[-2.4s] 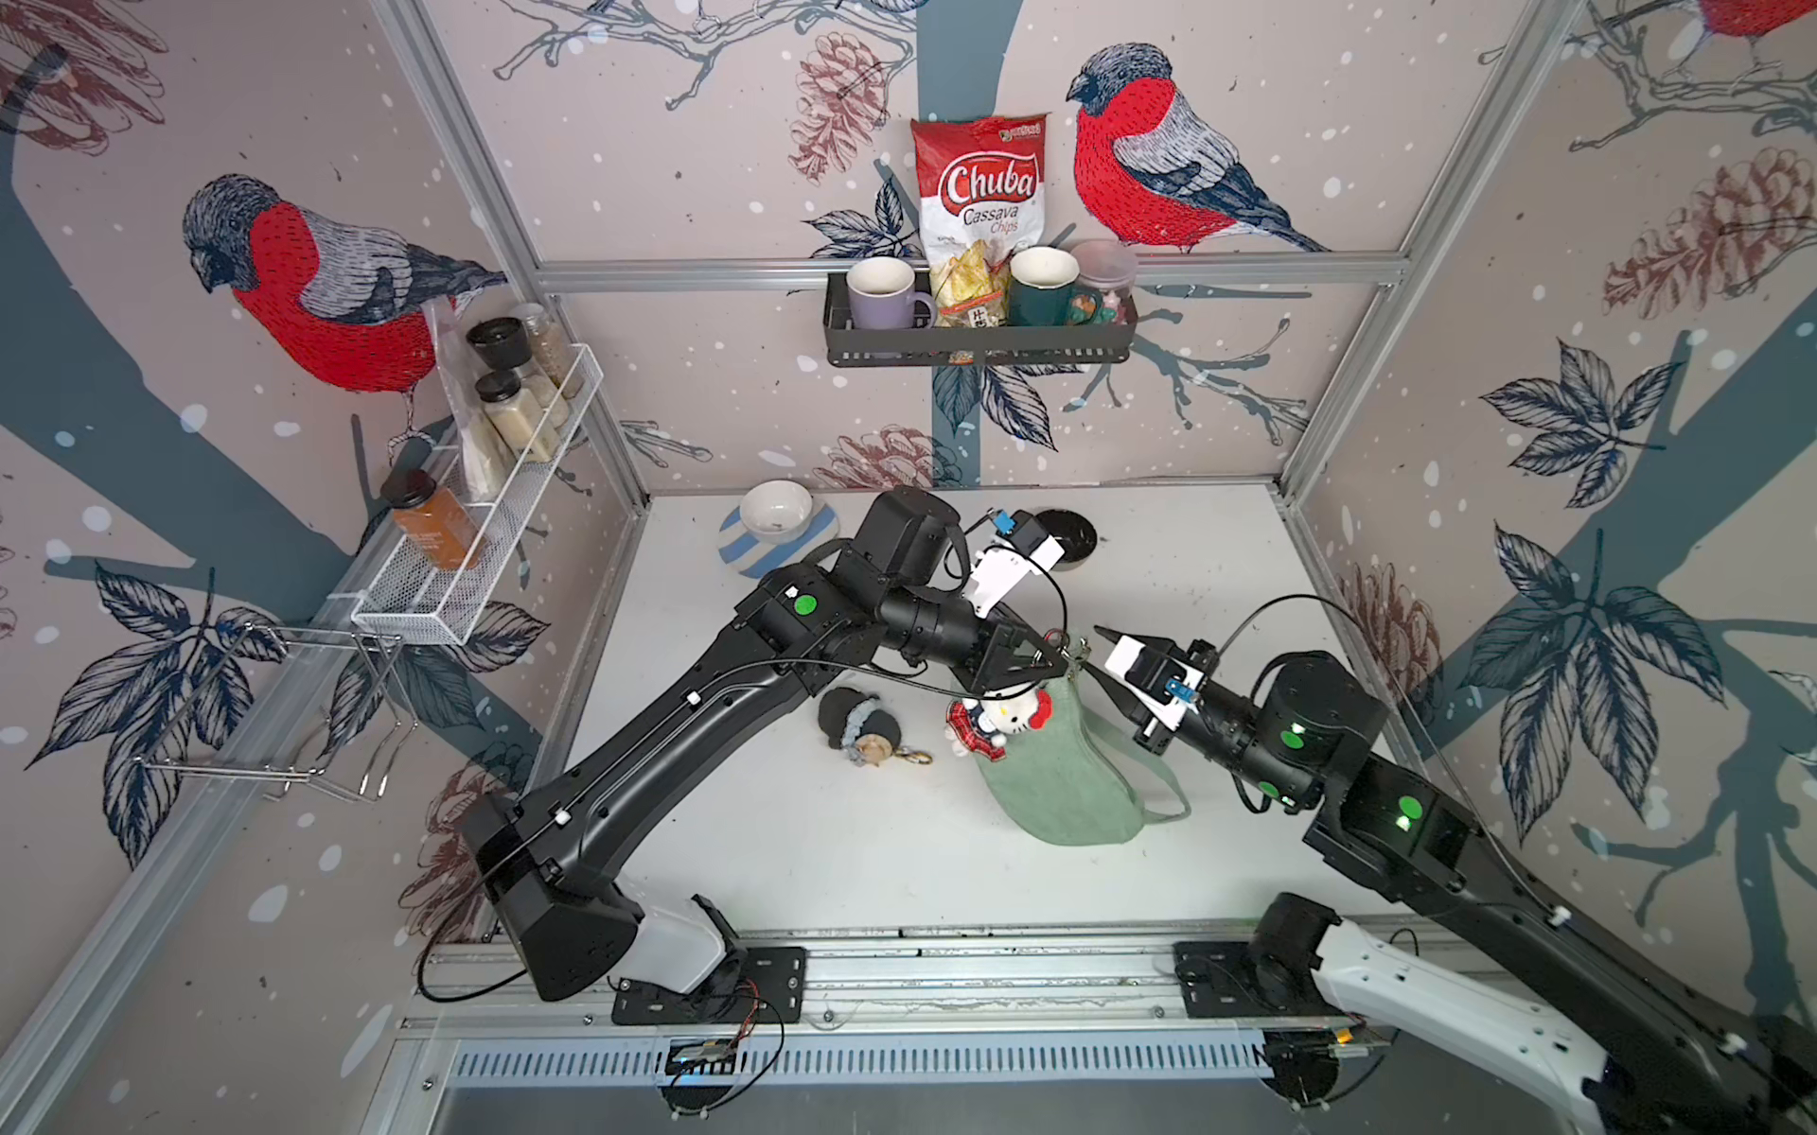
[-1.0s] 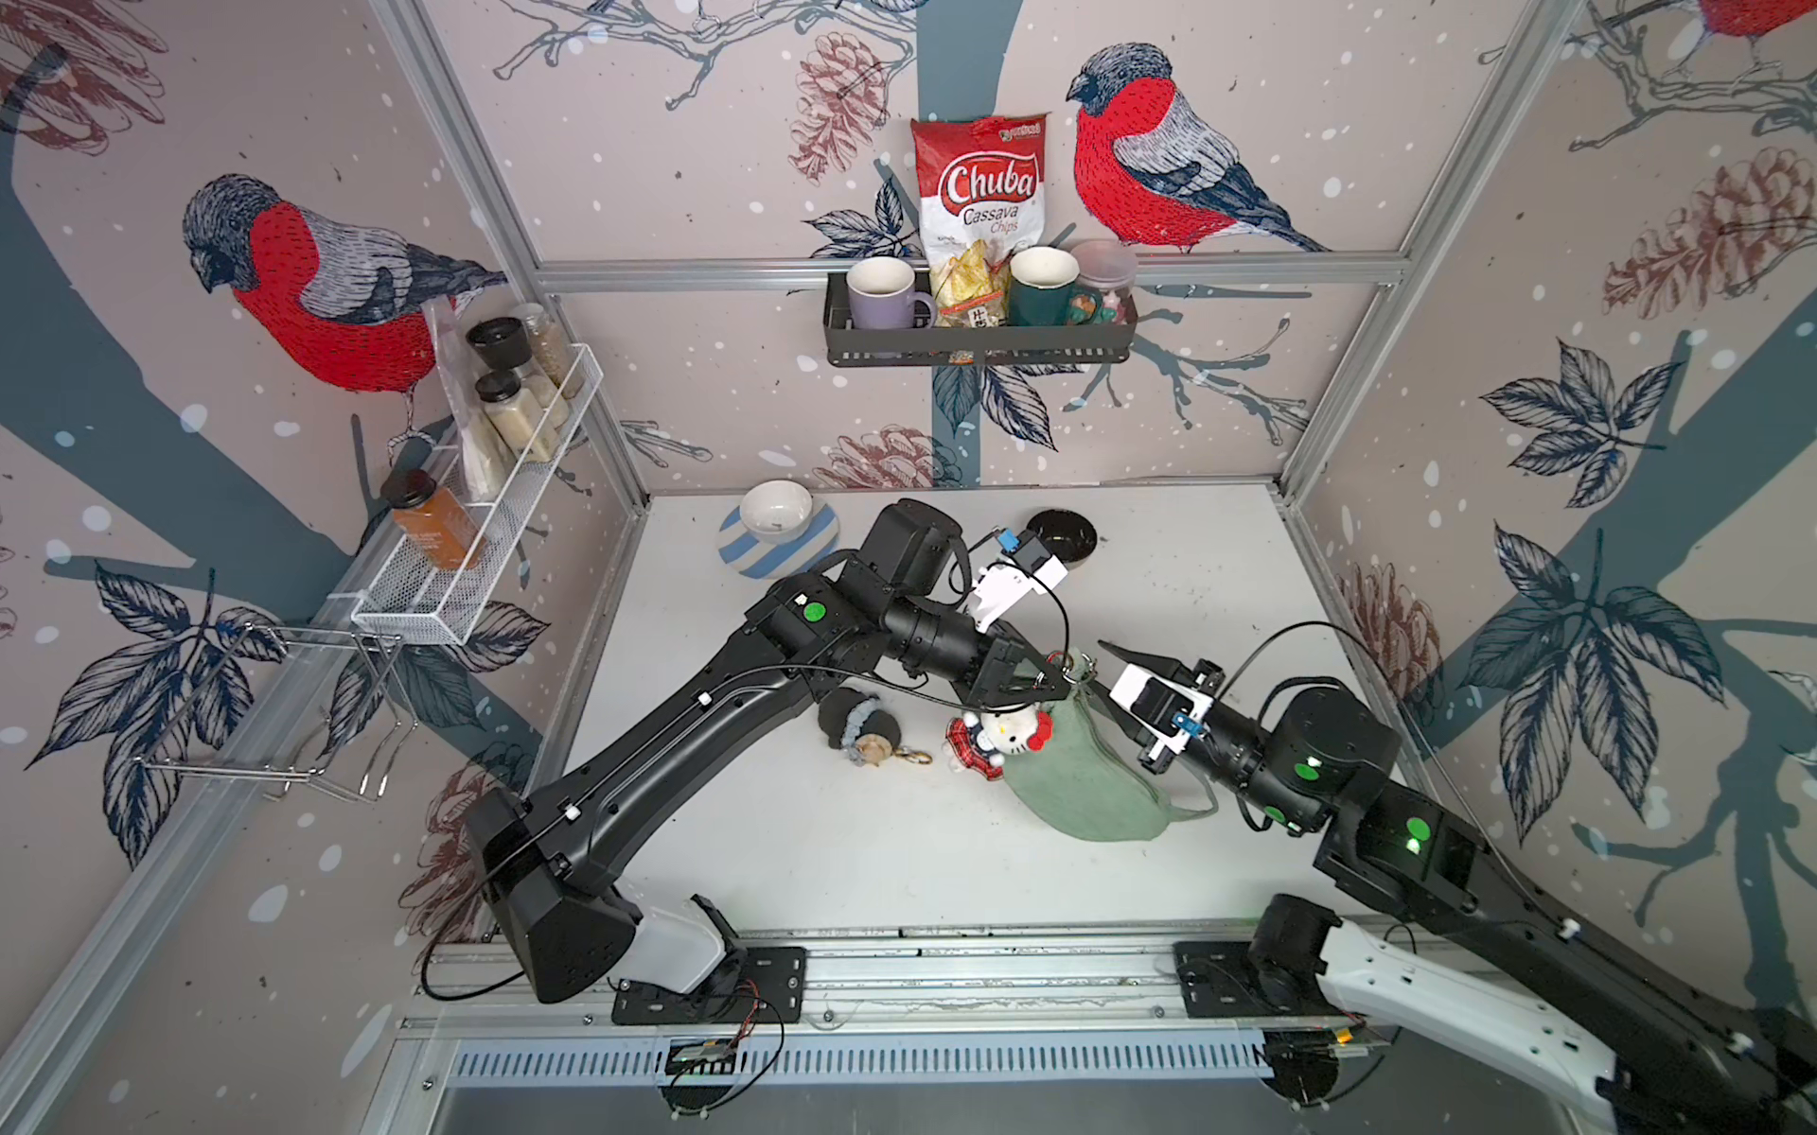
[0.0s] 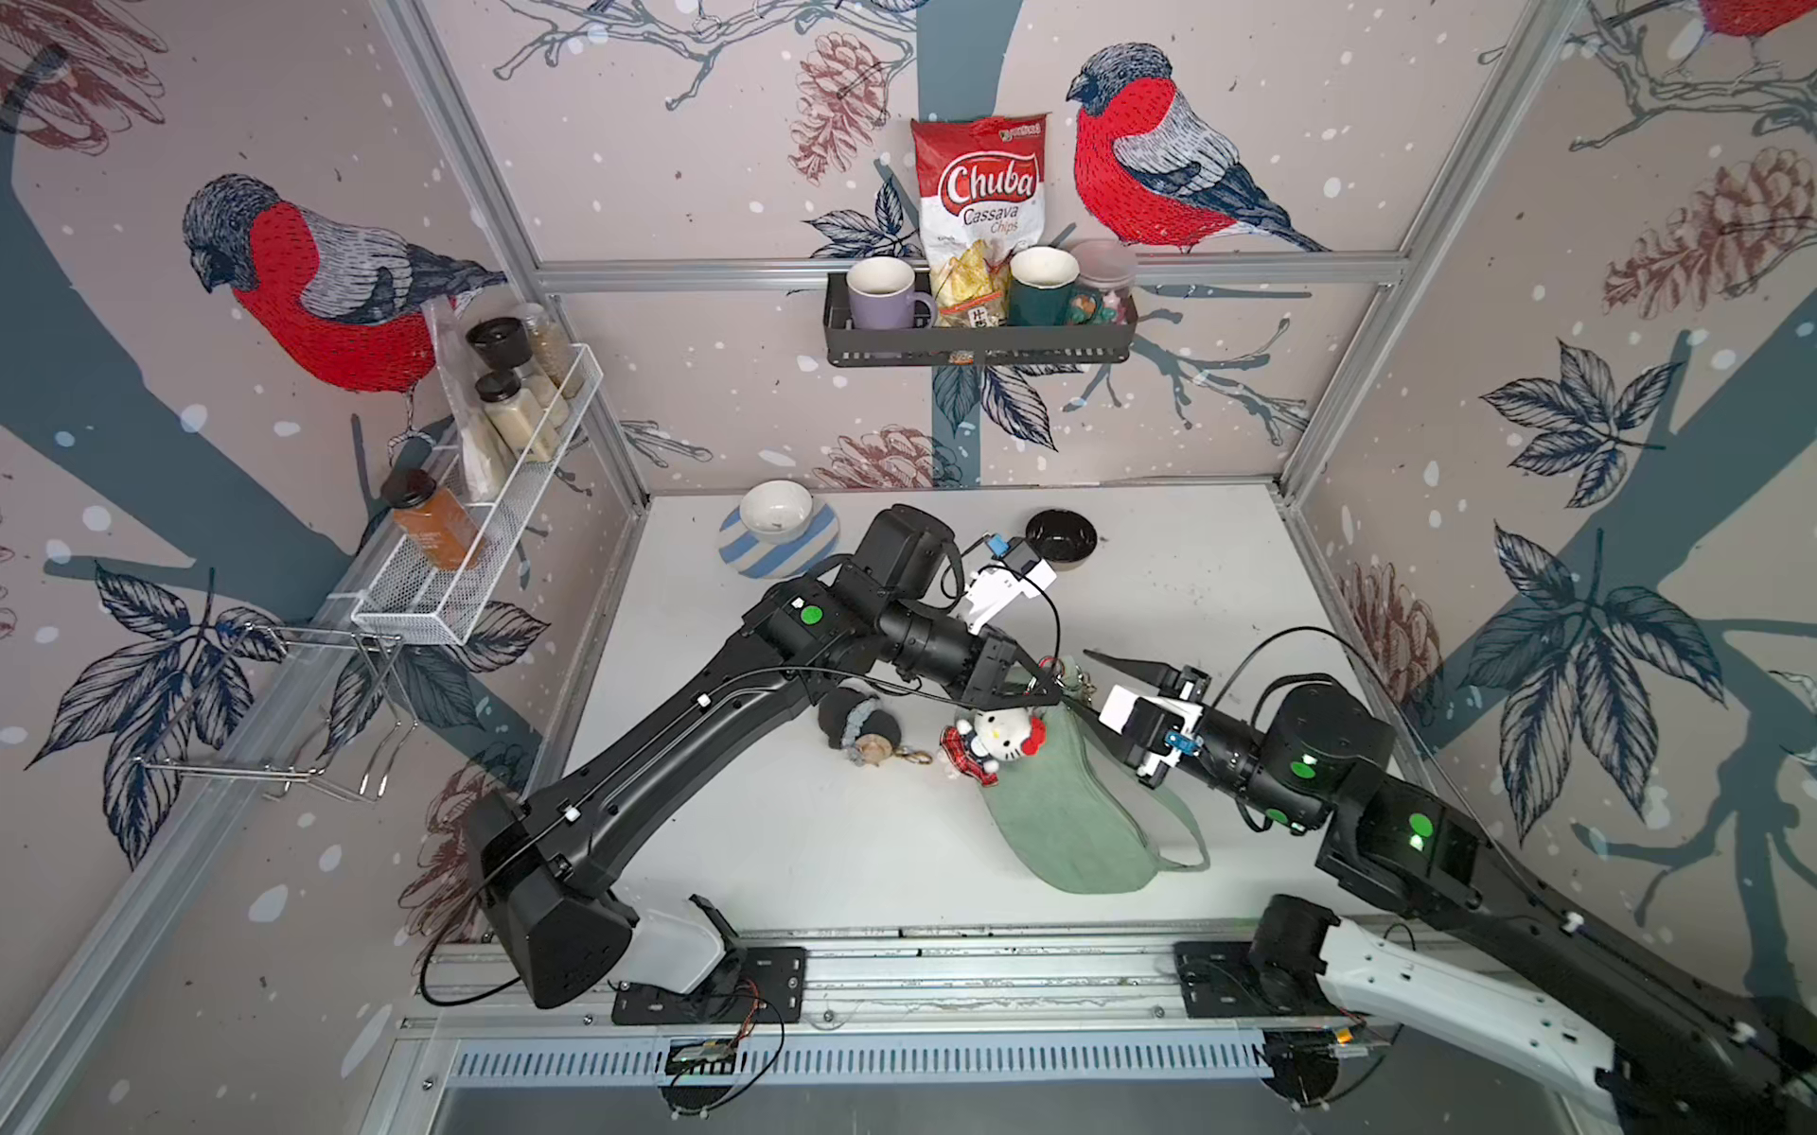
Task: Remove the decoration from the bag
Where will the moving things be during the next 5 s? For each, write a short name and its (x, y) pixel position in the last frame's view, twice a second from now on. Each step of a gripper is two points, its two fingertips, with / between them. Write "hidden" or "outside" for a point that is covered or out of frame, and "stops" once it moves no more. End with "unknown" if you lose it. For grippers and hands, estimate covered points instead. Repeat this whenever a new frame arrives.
red and white plush charm: (996, 738) (996, 738) (999, 743) (1004, 750) (1006, 739) (1018, 716) (1035, 725) (1029, 715) (1033, 736) (1033, 728) (1033, 720)
robot's left gripper: (1057, 695)/(1059, 697) (1058, 693)/(1060, 695) (1062, 701)/(1065, 703) (1070, 710)/(1072, 712) (1066, 709)/(1069, 711) (1014, 666)/(1048, 709) (1021, 649)/(1054, 703) (1063, 663)/(1087, 722) stops
robot's right gripper: (1065, 697)/(1086, 654) (1069, 681)/(1082, 655) (1079, 674)/(1092, 650) (1080, 674)/(1090, 656) (1083, 681)/(1084, 678) (1095, 686)/(1097, 683) (1106, 693)/(1108, 689) stops

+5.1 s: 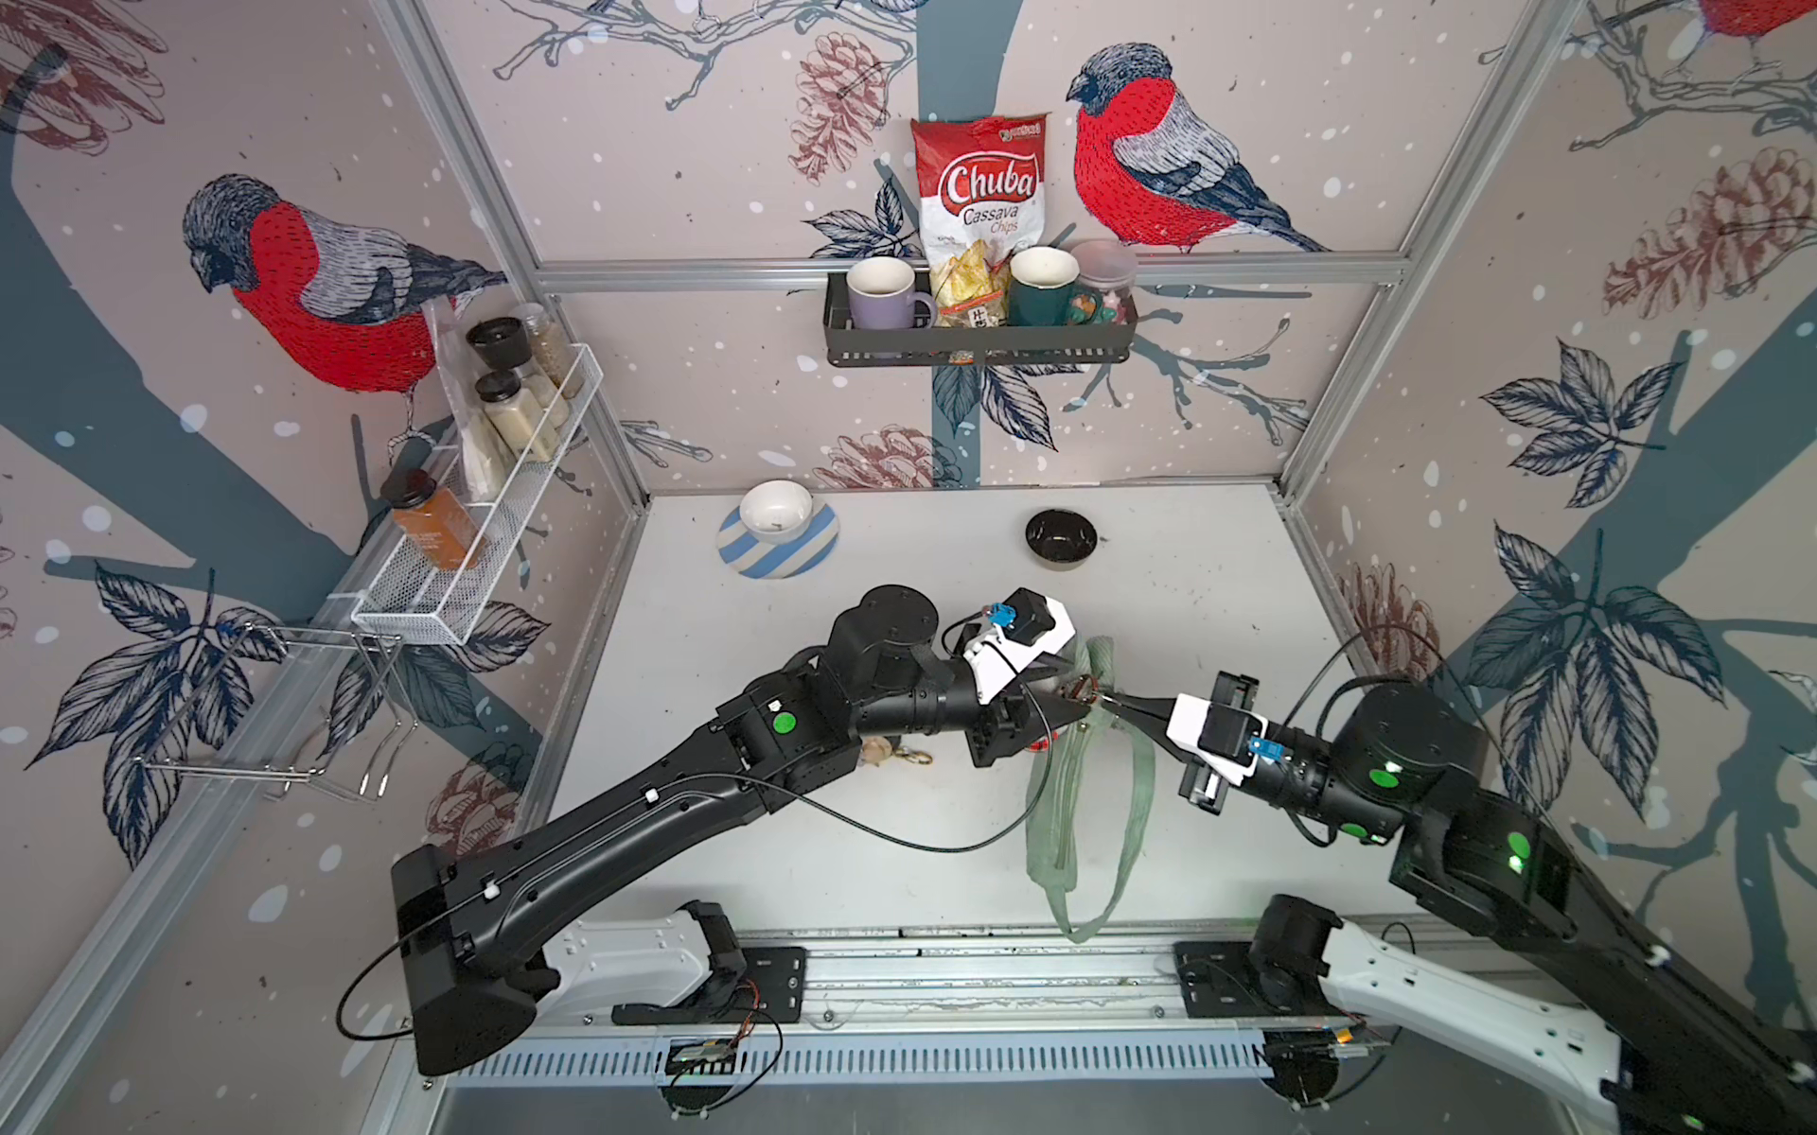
green fabric bag: (1070, 783) (1070, 795) (1070, 807) (1072, 814) (1076, 812) (1076, 799) (1078, 797) (1065, 768) (1057, 788) (1061, 775) (1077, 737)
red and white plush charm: (1033, 718) (1032, 723) (1031, 729) (1032, 732) (1036, 732) (1040, 726) (1044, 721) (1042, 707) (1031, 679) hidden hidden
robot's left gripper: (1071, 671)/(1088, 710) (1076, 682)/(1087, 711) (1077, 680)/(1094, 728) (1083, 691)/(1091, 714) (1087, 702)/(1089, 706) (1092, 685)/(1094, 689) (1092, 669)/(1095, 672) (1083, 662)/(1085, 664) (1086, 641)/(1090, 643) (1067, 616)/(1070, 617) (964, 577)/(968, 578)
robot's right gripper: (1103, 701)/(1104, 698) (1106, 703)/(1107, 700) (1108, 711)/(1109, 707) (1105, 711)/(1107, 708) (1107, 711)/(1108, 707) (1116, 707)/(1118, 703) (1118, 698)/(1120, 695) (1106, 696)/(1108, 693) (1085, 700)/(1086, 697) (1099, 697)/(1100, 694) (1126, 638)/(1128, 636)

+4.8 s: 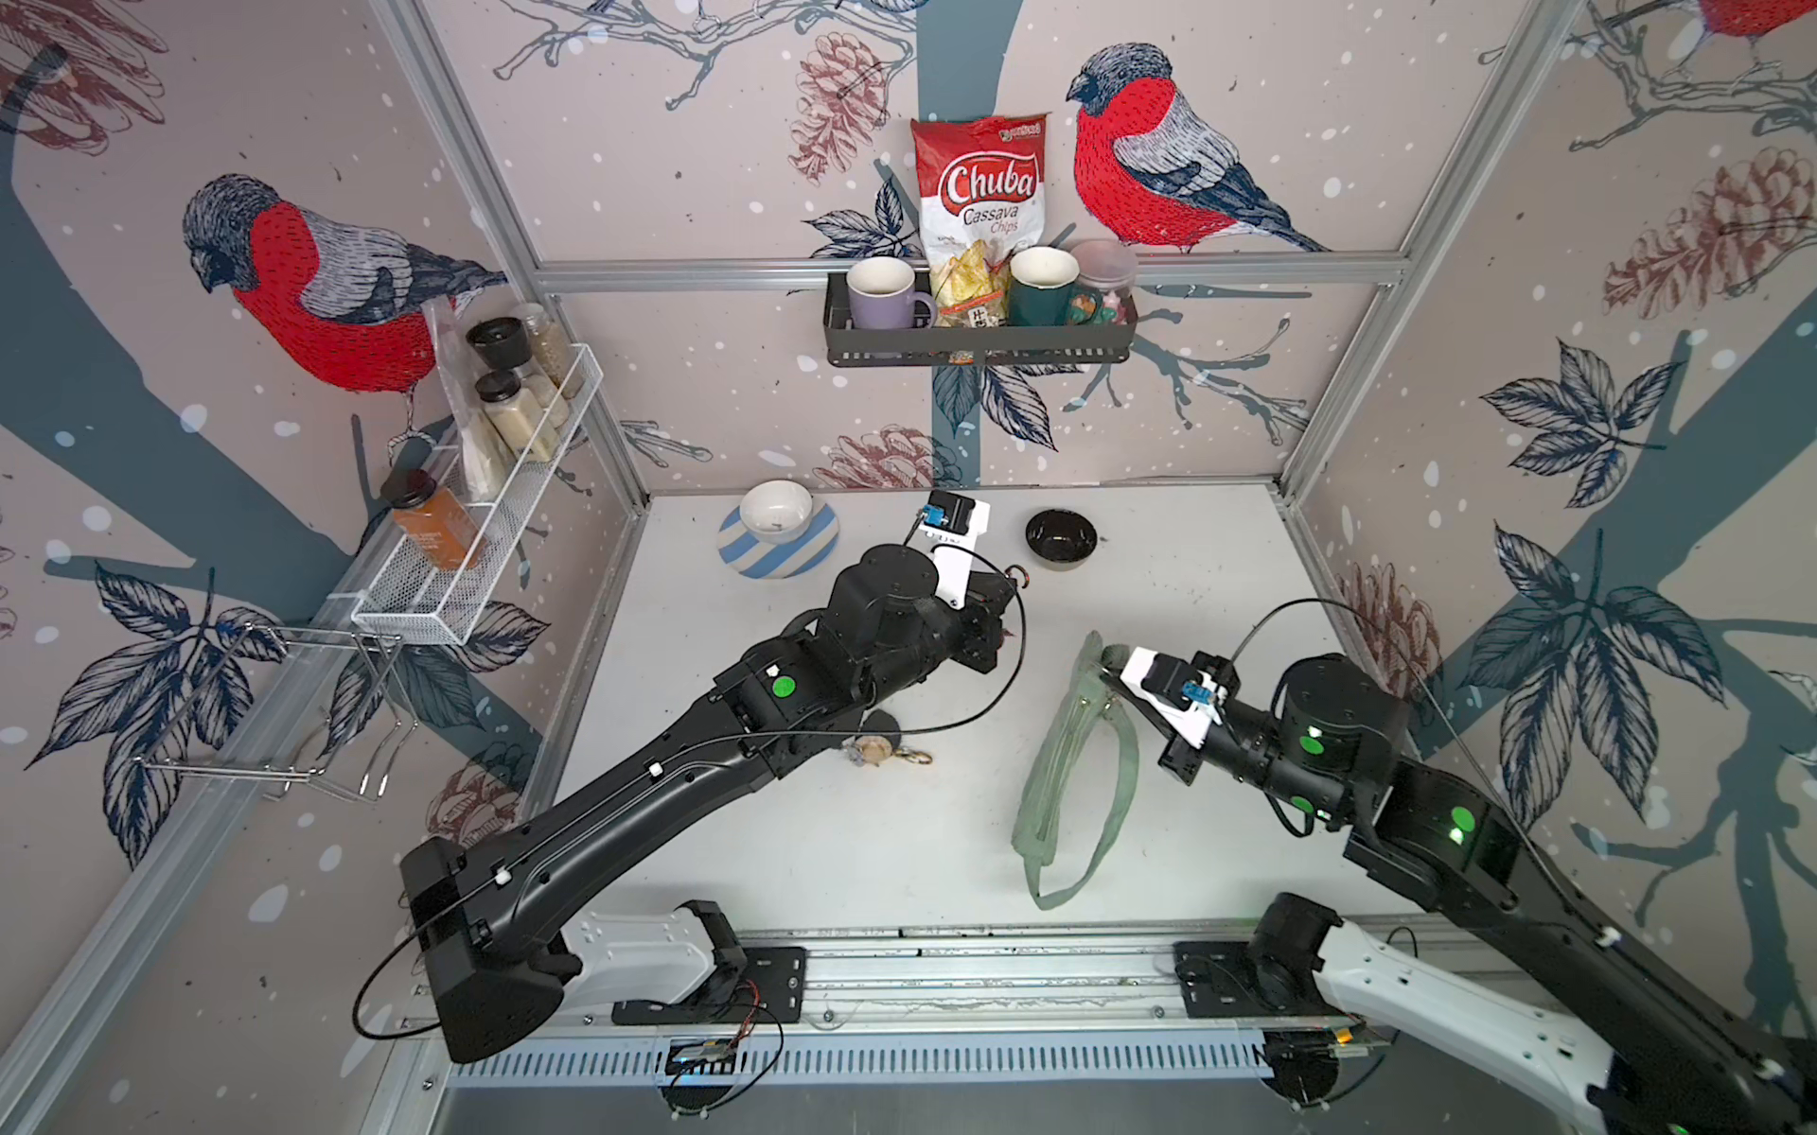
green fabric bag: (1065, 760) (1095, 702) (1094, 688) (1088, 690) (1097, 675) (1095, 648) (1131, 676) (1146, 697) (1124, 687) (1107, 692) (1107, 692)
red and white plush charm: hidden (934, 650) (932, 669) (936, 683) (953, 686) stops
robot's left gripper: (1010, 583)/(1013, 584) (945, 601)/(948, 601) (952, 633)/(955, 634) (959, 653)/(962, 653) (937, 626)/(969, 626) (898, 608)/(927, 610) (890, 618)/(919, 620) (904, 618)/(931, 620) (904, 622)/(930, 623) (898, 602)/(933, 604) (752, 594)/(828, 591)
robot's right gripper: (1105, 676)/(1106, 673) (1142, 607)/(1145, 606) (1142, 630)/(1144, 629) (1111, 616)/(1113, 615) (1104, 601)/(1106, 601) (1143, 549)/(1144, 550) (1186, 600)/(1188, 600) (1146, 586)/(1148, 587) (1101, 585)/(1102, 585) (1073, 581)/(1111, 594) (1142, 575)/(1212, 590)

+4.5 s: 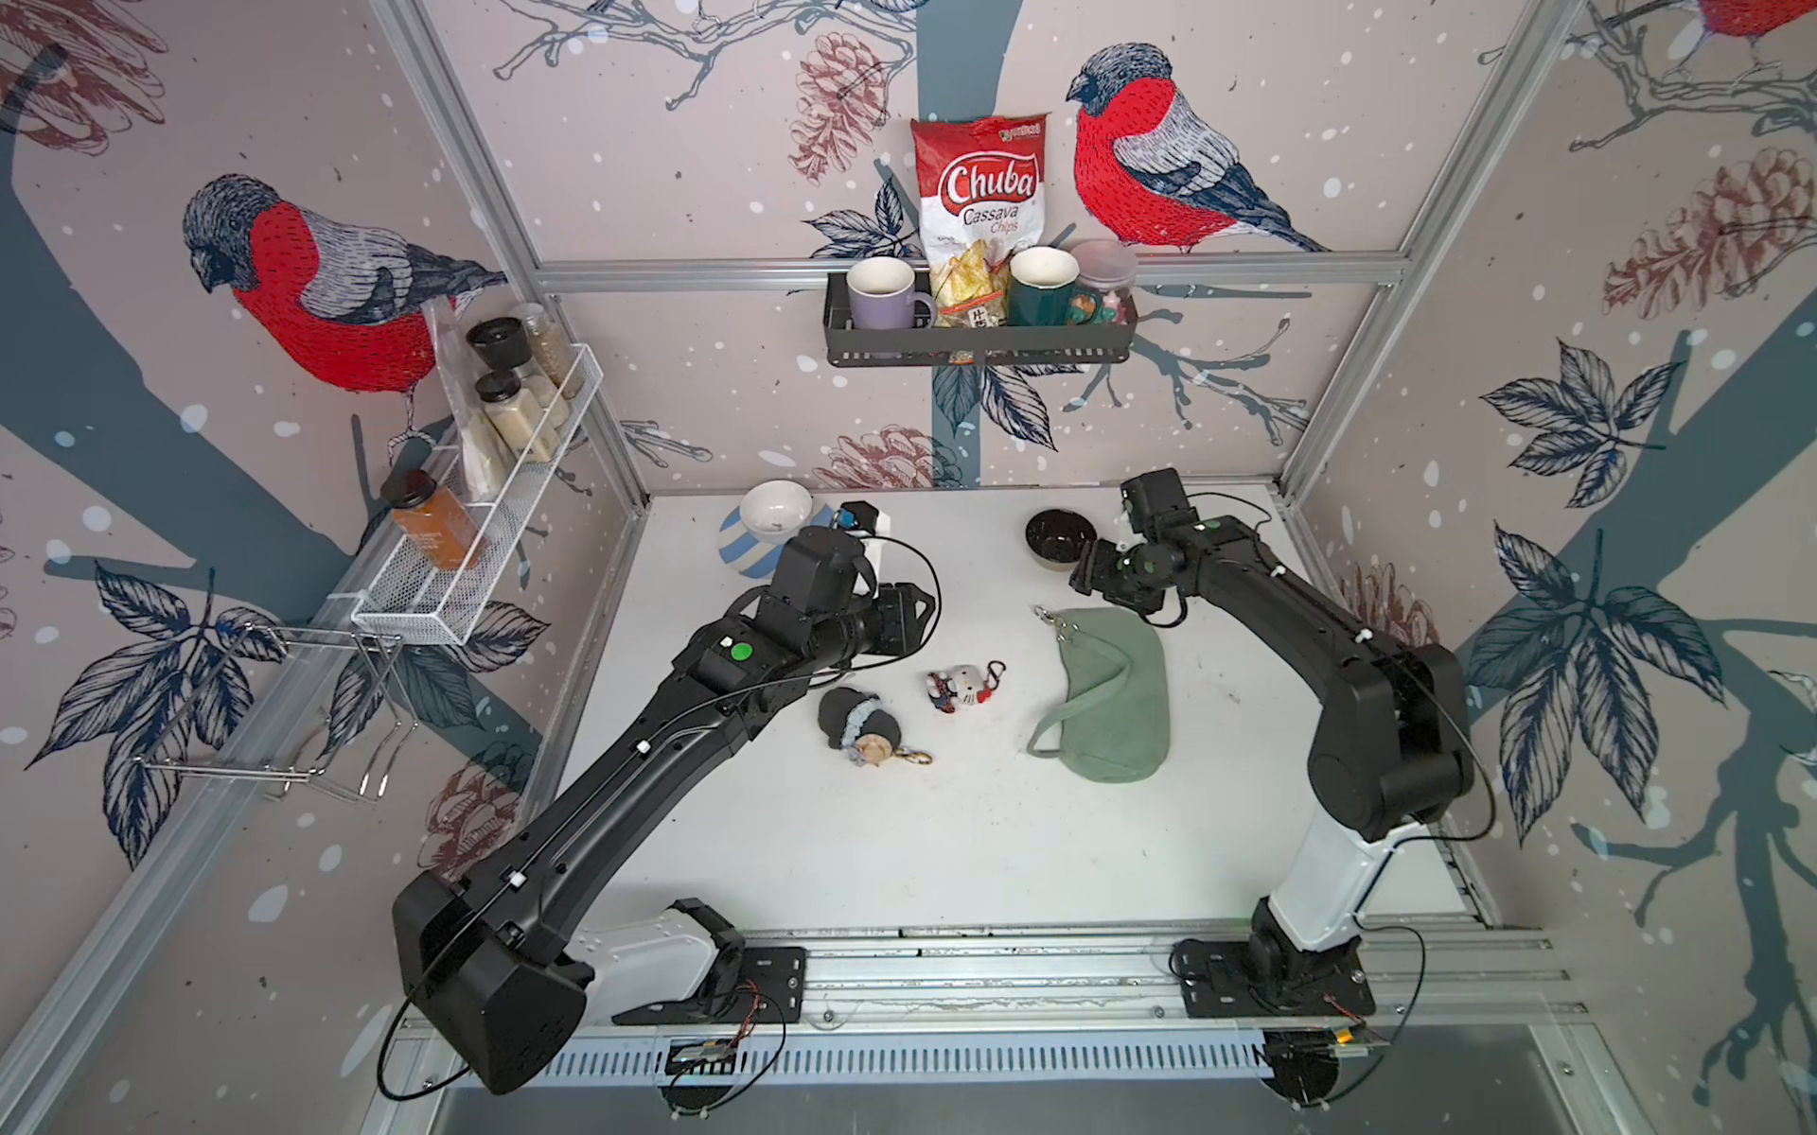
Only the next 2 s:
robot's left gripper: (898, 602)/(933, 604) (752, 594)/(828, 591) (674, 662)/(744, 647) (690, 666)/(759, 653) (697, 651)/(766, 641)
robot's right gripper: (1073, 581)/(1111, 594) (1142, 575)/(1212, 590) (1211, 631)/(1284, 652) (1200, 639)/(1269, 657) (1193, 631)/(1263, 646)

